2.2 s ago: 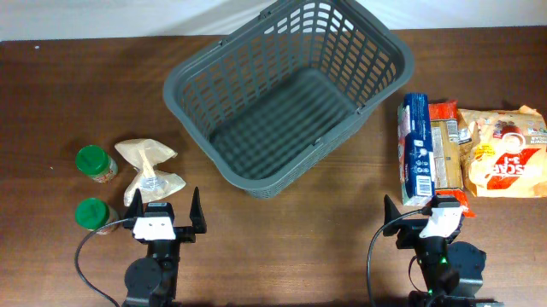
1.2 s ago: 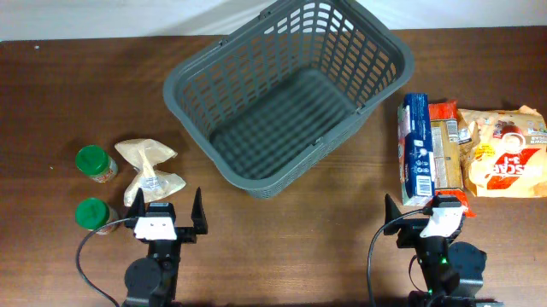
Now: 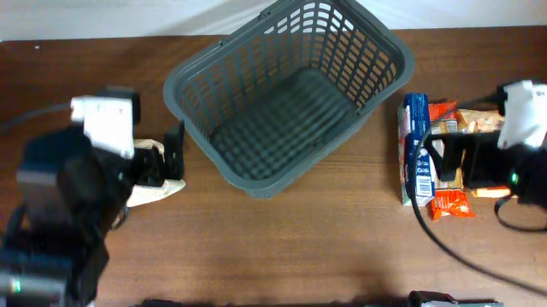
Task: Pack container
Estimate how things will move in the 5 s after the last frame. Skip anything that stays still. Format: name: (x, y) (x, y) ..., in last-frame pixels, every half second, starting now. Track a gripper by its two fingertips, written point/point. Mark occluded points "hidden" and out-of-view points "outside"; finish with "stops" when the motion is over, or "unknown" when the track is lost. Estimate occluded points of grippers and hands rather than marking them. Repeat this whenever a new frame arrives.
grey plastic basket: (288, 96) (288, 96) (287, 95) (287, 94) (283, 87) (281, 81) (292, 81) (300, 81) stops
robot's left gripper: (116, 120)/(179, 125) (170, 120)/(184, 124) (262, 176)/(262, 176) (286, 193)/(286, 193) (291, 186)/(291, 186) (276, 175)/(276, 175) (257, 163)/(257, 163) (242, 152)/(248, 156) (121, 119)/(158, 124) (117, 111)/(153, 110) (114, 112)/(166, 110)
robot's right gripper: (429, 139)/(486, 135) (413, 120)/(437, 118) (413, 101)/(413, 101) (377, 85)/(377, 85) (371, 79)/(371, 79) (376, 89)/(376, 89) (379, 106)/(379, 106) (381, 97)/(382, 97) (519, 87)/(519, 87) outside (513, 82)/outside

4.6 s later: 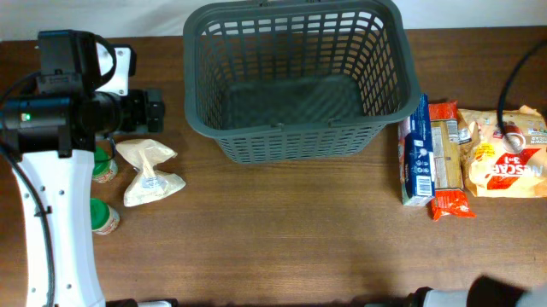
orange Nescafe coffee bag: (506, 152) (506, 152) (506, 152) (506, 151) (508, 142) (507, 103) (506, 64) (401, 52) (340, 64) (326, 87) (311, 111)
robot's right gripper: outside (502, 89)/(543, 109) (485, 126)/(525, 138) (470, 144)/(510, 152) (489, 151)/(498, 153) (491, 149)/(494, 150) (509, 71)/(512, 72) (390, 21)/(394, 20) (330, 70)/(332, 68) (327, 100)/(338, 87) (340, 48)/(368, 25)

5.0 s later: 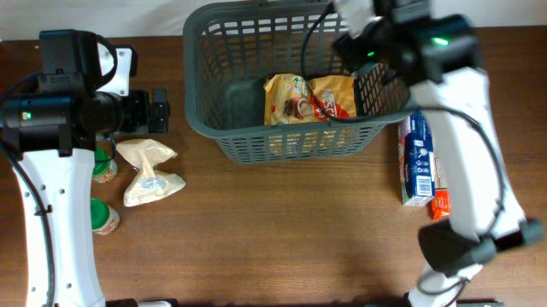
red-ended spaghetti packet: (447, 159) (447, 159) (447, 159) (447, 159) (469, 120) (490, 80) (478, 46) (368, 48) (307, 67) (292, 85) (285, 81)
robot's right gripper: (340, 48)/(368, 25) (533, 27)/outside (460, 117)/(490, 129) (436, 141)/(464, 152) (434, 147)/(450, 153) (449, 146)/(450, 146) (491, 4)/(491, 4) (330, 50)/(331, 50) (289, 57)/(289, 56) (281, 79)/(298, 44) (425, 9)/outside

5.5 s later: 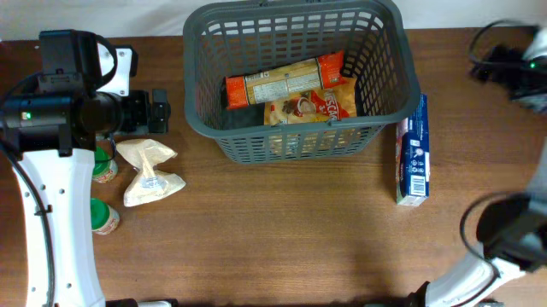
blue tissue multipack: (413, 150) (413, 150) (417, 146) (381, 94) (335, 60) (306, 90) (302, 100) stops
robot's left gripper: (114, 112)/(167, 110) (114, 112)/(167, 110) (114, 112)/(167, 110) (114, 112)/(167, 110) (114, 112)/(167, 110) (114, 112)/(167, 110) (114, 112)/(167, 110) (114, 112)/(167, 110) (118, 112)/(169, 111) (118, 136)/(167, 129) (126, 157)/(170, 149)
robot's right gripper: (470, 76)/(506, 96) (404, 123)/(434, 133) (416, 137)/(419, 138) (476, 2)/(480, 1) (326, 59)/(327, 55) (297, 94)/(297, 91) (296, 74)/(314, 35) outside (511, 42)/outside (480, 79)/(523, 95) (480, 78)/(523, 95)

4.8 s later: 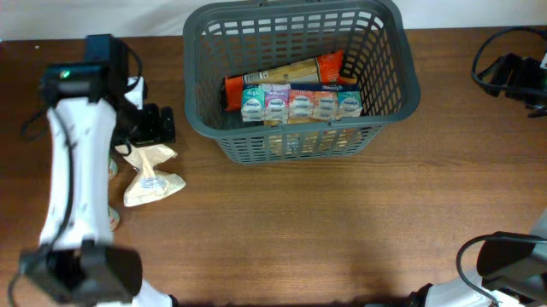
clear bag of beige grains: (150, 171) (150, 169) (154, 162) (146, 109) (168, 39) (292, 65) (345, 74) (336, 70) (311, 68) stops
robot's left gripper: (125, 148)/(171, 140) (122, 169)/(162, 158) (151, 166)/(151, 166) (147, 120)/(147, 120) outside (306, 50)/(306, 50) (335, 70)/(335, 70) (328, 54)/(334, 85) outside/(246, 31) (76, 103)/(121, 88) (70, 153)/(111, 137)

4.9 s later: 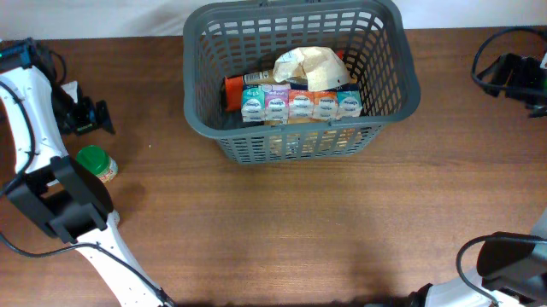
clear bag of beige grains: (311, 68) (311, 68) (311, 68) (311, 68) (311, 68) (311, 68) (311, 68) (309, 68) (300, 67) stops
green-lidded jar: (97, 164) (97, 164) (97, 164) (100, 164) (94, 141) (114, 39) (252, 31) (250, 82) (232, 81) stops
robot's left gripper: (74, 149)/(114, 133) (80, 168)/(119, 156) (91, 179)/(127, 169) (97, 176)/(120, 170) (97, 169)/(120, 161) (82, 25)/(111, 27) (264, 23)/(281, 51) (238, 70)/(259, 102) (145, 33)/(195, 60) (50, 143)/(96, 125) (84, 203)/(123, 186)

